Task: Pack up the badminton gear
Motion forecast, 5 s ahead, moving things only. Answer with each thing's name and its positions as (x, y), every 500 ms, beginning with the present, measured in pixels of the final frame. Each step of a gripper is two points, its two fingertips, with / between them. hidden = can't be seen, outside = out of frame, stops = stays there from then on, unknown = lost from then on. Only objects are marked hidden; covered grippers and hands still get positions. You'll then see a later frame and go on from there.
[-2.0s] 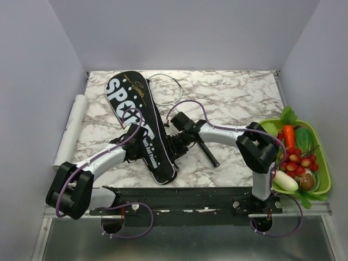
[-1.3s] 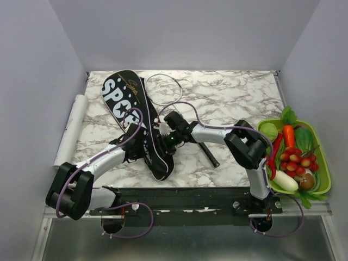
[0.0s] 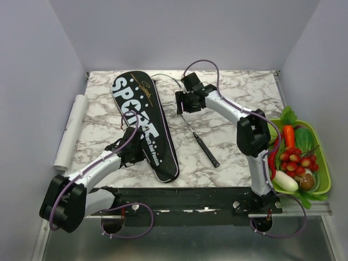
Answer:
black SPORT racket bag: (145, 121) (145, 121) (145, 121) (150, 122) (158, 123) (159, 124) (157, 125) (158, 123) (159, 118) stops
badminton racket with black handle: (185, 119) (185, 119) (187, 119) (194, 125) (204, 133) (206, 136) (206, 136) (207, 136) (215, 141) (206, 137) (192, 129)
robot's left gripper: (143, 157)/(143, 157) (142, 146)/(146, 145) (142, 140)/(147, 139) (149, 121)/(158, 120) (168, 121)/(179, 123) (164, 130)/(174, 134) (162, 139)/(167, 141) (163, 137)/(163, 137) (161, 123)/(161, 123) (166, 118)/(166, 118) (166, 118)/(166, 118)
robot's right gripper: (178, 114)/(189, 112) (180, 117)/(189, 114) (187, 118)/(187, 118) (196, 126)/(196, 126) (206, 132)/(206, 132) (206, 134)/(206, 134) (205, 134)/(205, 134) (207, 134)/(207, 134) (215, 137)/(215, 137) (209, 146)/(209, 146) (196, 134)/(196, 134)

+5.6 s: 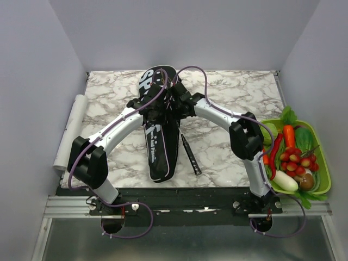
black SPORT racket bag: (160, 119) (160, 120) (160, 121) (160, 121) (160, 121) (161, 119) (165, 117) (166, 124) (173, 133) (179, 139) (180, 137)
badminton racket with black handle: (176, 120) (172, 117) (171, 119) (171, 119) (170, 119) (167, 119) hidden hidden hidden hidden hidden
robot's left gripper: (164, 122)/(164, 122) (166, 124)/(166, 124) (166, 126)/(166, 126) (167, 126)/(167, 126) (167, 126)/(167, 126) (168, 123)/(168, 123) (170, 121)/(170, 121) (169, 131)/(169, 131) (183, 147)/(183, 147) (181, 153)/(181, 153) (182, 155)/(184, 157)
robot's right gripper: (176, 118)/(176, 118) (170, 111)/(177, 111) (188, 120)/(197, 121) (188, 148)/(193, 149) (184, 154)/(187, 154) (175, 156)/(177, 157) (165, 156)/(167, 157) (180, 138)/(190, 140) (200, 108)/(210, 114) (200, 112)/(207, 120) (201, 115)/(201, 115)

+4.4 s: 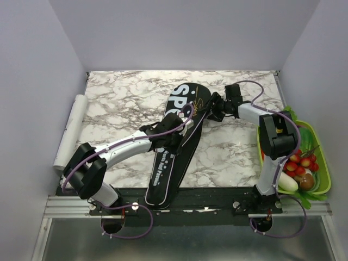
black SPORT racket bag: (179, 139) (180, 137) (181, 135) (184, 128) (178, 120) (177, 118) stops
robot's left gripper: (181, 152)/(181, 152) (181, 154)/(183, 155) (203, 149)/(207, 154) (188, 156)/(192, 159) (169, 145)/(173, 147) (171, 146)/(174, 148) (175, 122)/(176, 122) (168, 132)/(168, 132) stops
robot's right gripper: (200, 110)/(208, 117) (201, 115)/(201, 115) (206, 112)/(206, 112) (213, 113)/(213, 113) (211, 122)/(218, 129) (220, 120)/(229, 126) (230, 123)/(235, 126) (229, 121)/(233, 123) (230, 122)/(231, 123) (228, 123)/(228, 123) (214, 122)/(214, 122)

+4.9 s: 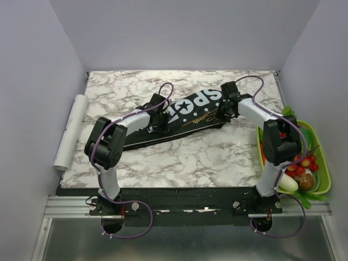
black SPORT racket bag: (176, 119) (173, 119) (173, 119) (173, 119) (173, 119) (172, 119) (170, 118) (169, 118) (168, 118) (162, 120) (148, 126)
robot's right gripper: (214, 122)/(214, 122) (191, 128)/(191, 128) (204, 125)/(209, 127) (215, 130)/(221, 130) (214, 131)/(219, 130) (211, 127)/(217, 127) (208, 126)/(213, 126) (210, 124)/(211, 124) (212, 123)/(212, 123) (197, 129)/(197, 129) (185, 134)/(185, 134)

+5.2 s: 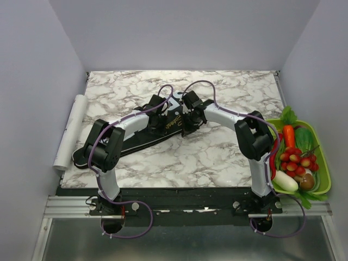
black SPORT racket bag: (144, 128) (142, 129) (142, 128) (144, 127) (145, 126) (145, 126) (144, 126) (150, 121) (159, 114) (161, 114) (163, 115)
robot's left gripper: (165, 135)/(165, 135) (165, 135)/(165, 135) (165, 127)/(165, 127) (164, 127)/(164, 127) (159, 131)/(161, 131) (155, 127)/(159, 128) (152, 131)/(156, 132) (150, 129)/(154, 130) (143, 132)/(149, 133) (135, 143)/(140, 143) (135, 142)/(139, 142)
robot's right gripper: (182, 136)/(182, 136) (165, 141)/(165, 141) (172, 139)/(175, 140) (176, 139)/(182, 138) (174, 142)/(181, 141) (173, 139)/(178, 139) (177, 138)/(177, 138) (182, 129)/(182, 129) (198, 106)/(198, 106) (198, 114)/(198, 114) (183, 125)/(183, 125)

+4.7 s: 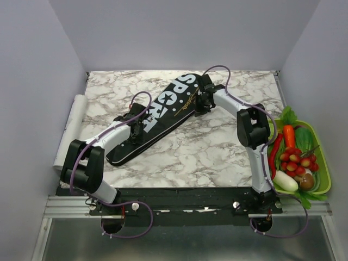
black SPORT racket bag: (162, 115) (163, 114) (166, 114) (172, 111) (177, 111) (180, 112) (183, 112) (191, 113) (198, 113) (203, 112) (205, 111)
robot's left gripper: (135, 142)/(139, 142) (135, 142)/(139, 142) (139, 141)/(141, 141) (139, 138)/(145, 138) (134, 145)/(138, 145) (137, 144)/(138, 144) (138, 143)/(139, 143) (147, 142)/(149, 142) (166, 154)/(167, 154) (174, 155)/(175, 155) (175, 155)/(176, 155)
robot's right gripper: (195, 116)/(195, 116) (166, 138)/(166, 138) (153, 147)/(153, 147) (174, 127)/(174, 127) (184, 130)/(184, 130) (167, 146)/(167, 146) (148, 159)/(148, 159) (152, 162)/(152, 162) (175, 163)/(175, 163) (182, 168)/(182, 168) (173, 171)/(173, 171)

